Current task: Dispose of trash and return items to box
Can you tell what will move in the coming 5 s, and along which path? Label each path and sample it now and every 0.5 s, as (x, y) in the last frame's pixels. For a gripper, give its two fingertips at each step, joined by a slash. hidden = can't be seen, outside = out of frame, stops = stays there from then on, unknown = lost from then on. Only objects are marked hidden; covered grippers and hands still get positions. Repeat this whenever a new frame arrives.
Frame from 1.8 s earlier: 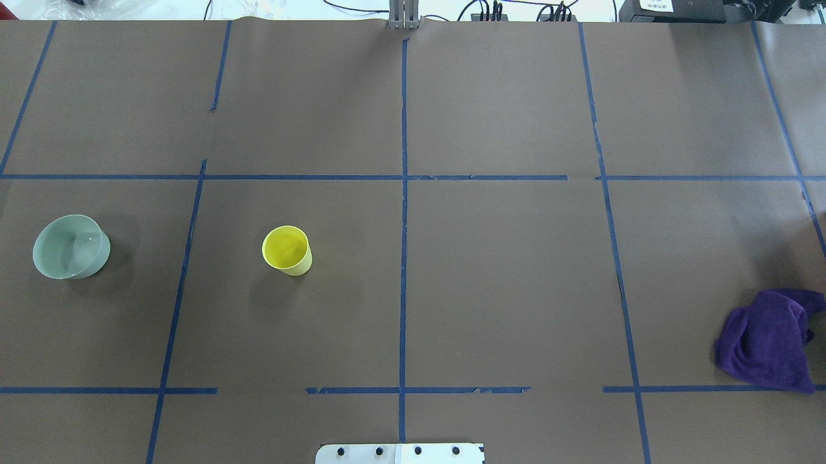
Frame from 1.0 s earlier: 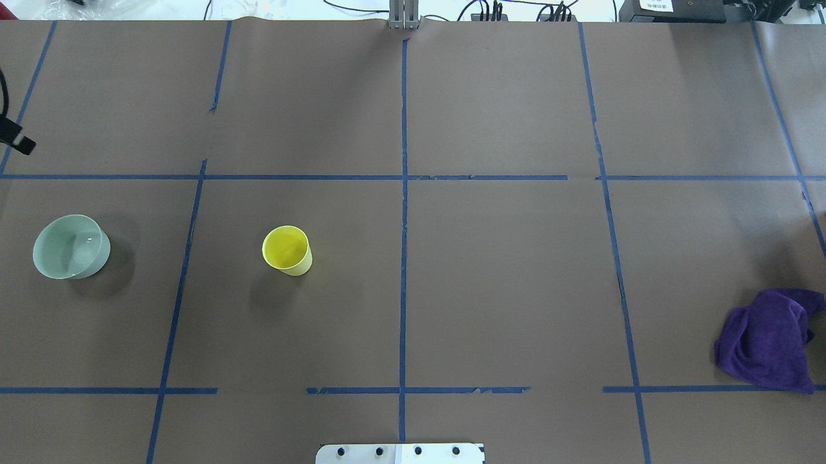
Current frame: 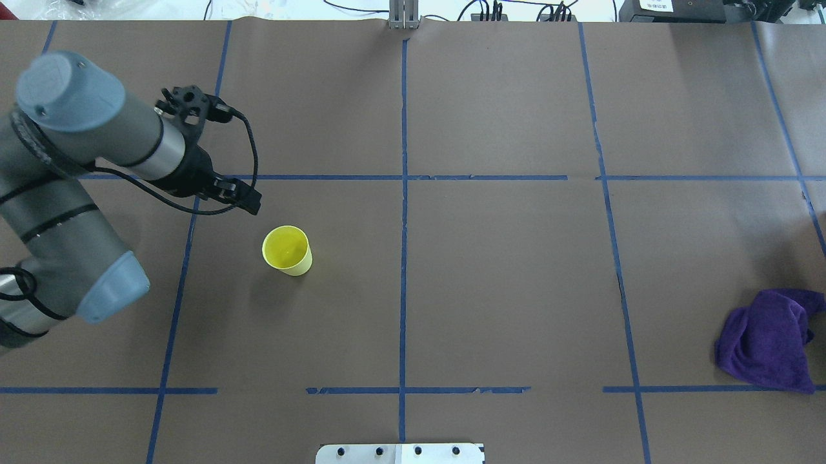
yellow cup: (287, 250) (287, 250) (287, 250) (282, 244) (251, 208) (220, 172) (132, 138) hidden hidden hidden hidden
robot's left gripper: (208, 193)/(252, 207) (235, 218)/(280, 228) (240, 235)/(284, 245) (245, 243)/(283, 252) (262, 250)/(270, 252) (260, 220)/(262, 220) (128, 139)/(130, 139) outside outside outside outside

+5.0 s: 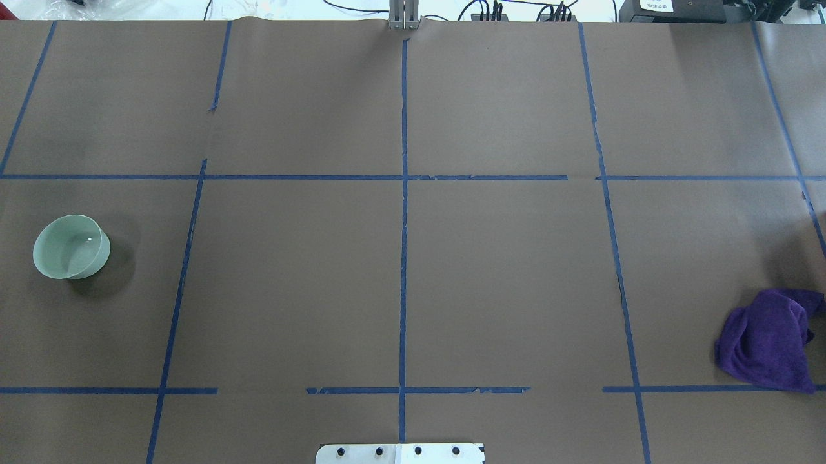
purple cloth: (769, 339) (769, 339) (769, 339) (769, 339) (769, 339) (769, 341) (771, 314) (781, 273) hidden hidden hidden
robot's left gripper: outside outside outside outside outside outside outside outside/(14, 162) (7, 169)/(40, 169) (13, 172)/(45, 172) (18, 173)/(50, 173)
robot's right gripper: outside outside (797, 160)/outside (773, 217)/(811, 234) (746, 280)/(792, 293) (750, 306)/(785, 313) (765, 306)/(766, 306) (825, 245)/(825, 245) outside outside outside

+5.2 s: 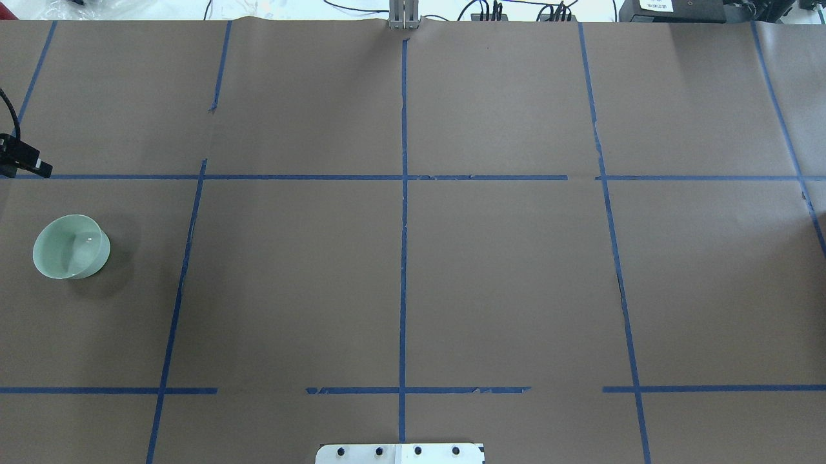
pale green bowl: (71, 246) (71, 246) (71, 246) (71, 246) (71, 246) (71, 246) (74, 252) (37, 232) (3, 219) hidden hidden
robot's left gripper: (18, 173)/(50, 173) (19, 173)/(51, 173) (36, 180)/(73, 185) (13, 218)/(52, 226) (17, 249)/(53, 257) (34, 255)/(65, 263) (57, 256)/(59, 256) (36, 229)/(37, 229) outside outside outside

